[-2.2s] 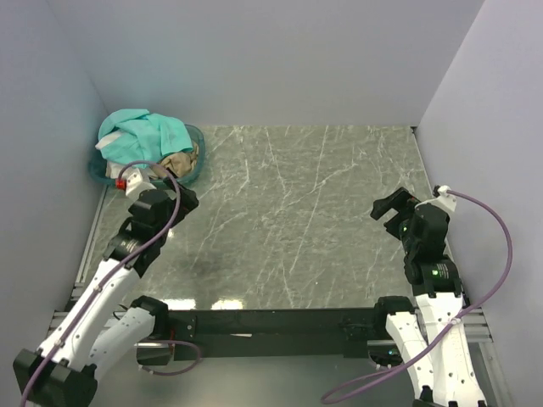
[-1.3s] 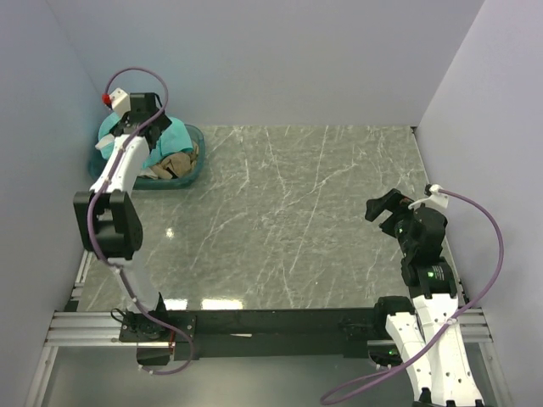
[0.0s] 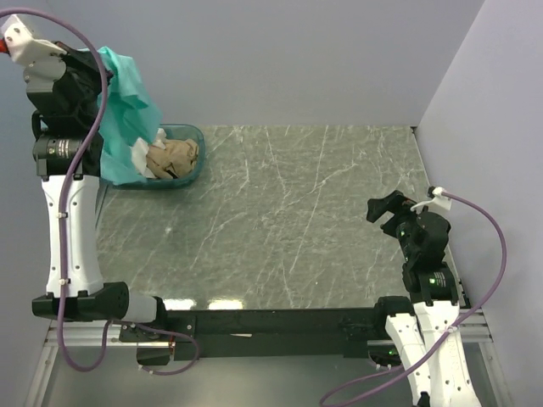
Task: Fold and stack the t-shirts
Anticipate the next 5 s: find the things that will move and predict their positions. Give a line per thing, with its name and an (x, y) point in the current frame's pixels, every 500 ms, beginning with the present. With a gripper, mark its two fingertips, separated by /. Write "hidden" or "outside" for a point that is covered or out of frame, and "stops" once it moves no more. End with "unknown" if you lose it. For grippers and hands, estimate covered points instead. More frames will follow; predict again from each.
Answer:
turquoise t-shirt: (119, 119) (243, 153) (287, 209) (280, 237) (279, 237) (280, 236) (276, 234) (274, 233) (273, 227) (281, 206) (293, 187)
robot's left gripper: (96, 53)/(96, 52) (244, 113)/(246, 113) (202, 205)/(230, 194) (226, 253)/(252, 247) (225, 266)/(251, 261) (235, 259)/(235, 259) (217, 234)/(217, 234) (211, 232)/(211, 232) (208, 223)/(208, 223) (204, 167)/(204, 167) (161, 134)/(161, 134)
robot's right gripper: (370, 200)/(394, 211) (370, 200)/(394, 211) (365, 201)/(389, 212) (344, 215)/(368, 223) (342, 218)/(365, 226) (322, 237)/(346, 239) (291, 291)/(312, 283) (295, 302)/(313, 295) (310, 283)/(310, 283) (354, 182)/(354, 182) (437, 126)/(437, 126)

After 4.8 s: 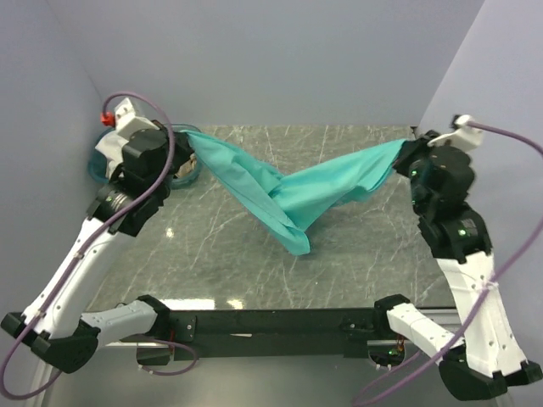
turquoise t-shirt: (293, 187) (293, 188) (292, 229) (295, 229) (296, 229) (294, 229) (294, 229) (294, 229) (296, 229) (296, 212) (285, 192)
robot's left gripper: (184, 134)/(184, 134) (126, 141)/(126, 141) (192, 162)/(192, 162) (221, 145)/(244, 134) (235, 209)/(262, 202) (248, 256)/(268, 251) (249, 263)/(263, 260) (256, 264)/(257, 264) (253, 260)/(253, 260) (238, 169)/(238, 169) (146, 129)/(146, 129)
robot's right gripper: (404, 141)/(404, 141) (466, 136)/(466, 136) (387, 167)/(387, 167) (386, 181)/(386, 181) (384, 196)/(384, 196) (381, 201)/(381, 201) (380, 204)/(380, 204) (380, 204)/(380, 204) (381, 204)/(381, 204) (418, 156)/(418, 156) (513, 161)/(513, 161)

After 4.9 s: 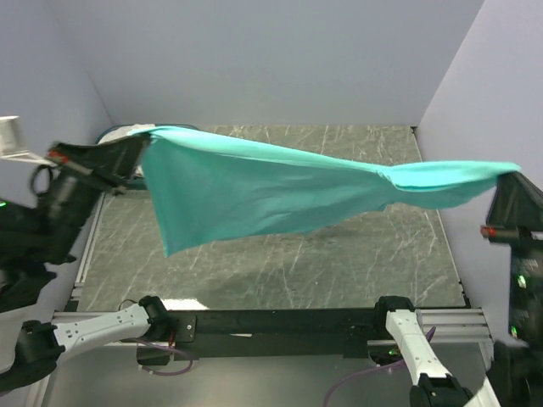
turquoise t-shirt: (284, 185) (292, 218) (296, 221) (286, 240) (286, 240) (286, 240) (291, 235) (304, 220) (308, 211) stops
robot's left gripper: (152, 130)/(152, 130) (166, 119)/(166, 119) (218, 149)/(242, 140) (220, 147)/(244, 136) (215, 202)/(240, 191) (214, 209)/(238, 198) (218, 203)/(242, 192) (225, 199)/(248, 188) (229, 195)/(251, 184) (205, 214)/(227, 200) (201, 251)/(216, 240)
robot's right gripper: (508, 157)/(508, 157) (504, 144)/(504, 144) (391, 129)/(397, 131) (374, 140)/(399, 150) (345, 214)/(368, 223) (343, 210)/(364, 219) (344, 186)/(365, 194) (353, 170)/(373, 175) (349, 154)/(370, 158) (358, 147)/(383, 154) (346, 211)/(371, 220)

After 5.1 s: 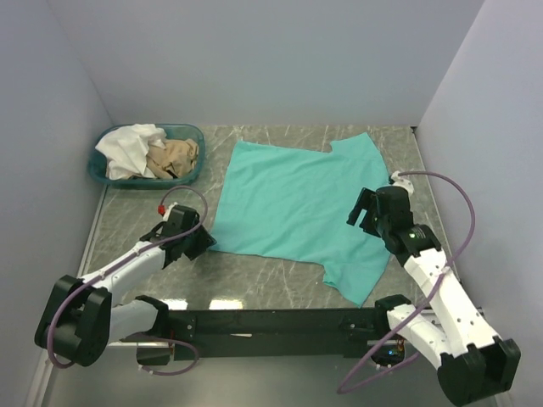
turquoise t-shirt: (308, 209) (306, 210) (301, 210) (301, 210) (302, 209) (302, 204) (302, 197) (301, 192) stops
robot's left gripper: (205, 249)/(214, 241) (211, 245)/(211, 245) (198, 241)/(198, 241) (198, 241)/(198, 241) (199, 242)/(199, 242) (206, 228)/(206, 228) (212, 210)/(212, 210) (216, 193)/(216, 193) (217, 189)/(217, 189) (209, 192)/(221, 182) (220, 184)/(242, 169)
robot's right gripper: (350, 214)/(375, 224) (349, 227)/(374, 235) (313, 283)/(336, 279) (327, 304)/(343, 301) (336, 297)/(336, 297) (342, 263)/(342, 263) (360, 231)/(360, 231) (365, 208)/(365, 208) (355, 190)/(355, 190) (353, 182)/(358, 183) (343, 195)/(365, 199)

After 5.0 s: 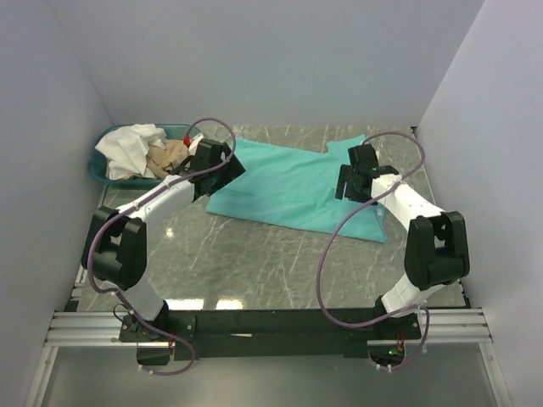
turquoise t-shirt: (300, 188) (300, 188) (300, 188) (300, 189) (300, 198) (299, 212) (297, 215) (297, 220) (296, 226) stops
robot's left gripper: (220, 186)/(242, 170) (223, 199)/(245, 185) (223, 202)/(245, 188) (222, 206)/(245, 193) (216, 221)/(238, 207) (219, 243)/(242, 229) (207, 251)/(230, 235) (219, 241)/(243, 227) (214, 257)/(237, 242) (207, 230)/(229, 213) (201, 204)/(224, 187)
robot's right gripper: (342, 198)/(364, 202) (327, 190)/(349, 194) (337, 197)/(359, 203) (342, 210)/(364, 218) (342, 231)/(364, 240) (344, 245)/(367, 257) (342, 229)/(364, 240) (329, 225)/(350, 236) (338, 242)/(359, 255) (304, 228)/(327, 234) (291, 216)/(314, 221)

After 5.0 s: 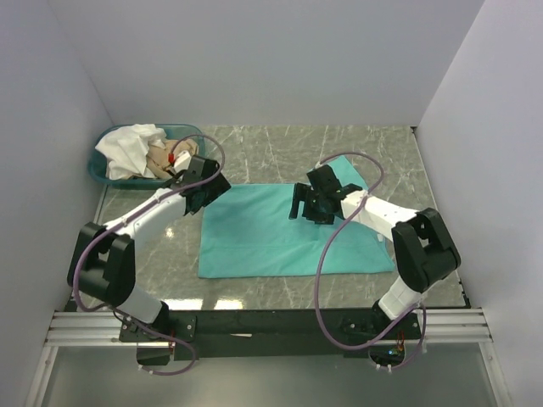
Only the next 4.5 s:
robot's left gripper: (201, 204)/(224, 187) (208, 186)/(228, 174) (206, 192)/(222, 183) (208, 189)/(215, 185) (212, 187)/(212, 187) (217, 188)/(217, 188) (218, 187)/(218, 187) (218, 187)/(218, 187) (216, 190)/(217, 190) (215, 202)/(215, 202)
robot's right gripper: (291, 216)/(314, 221) (326, 190)/(350, 199) (335, 212)/(359, 221) (336, 214)/(360, 224) (333, 178)/(357, 188) (334, 148)/(356, 152) (338, 159)/(349, 159) (344, 167)/(344, 167) (352, 176)/(352, 176) (368, 189)/(368, 189)

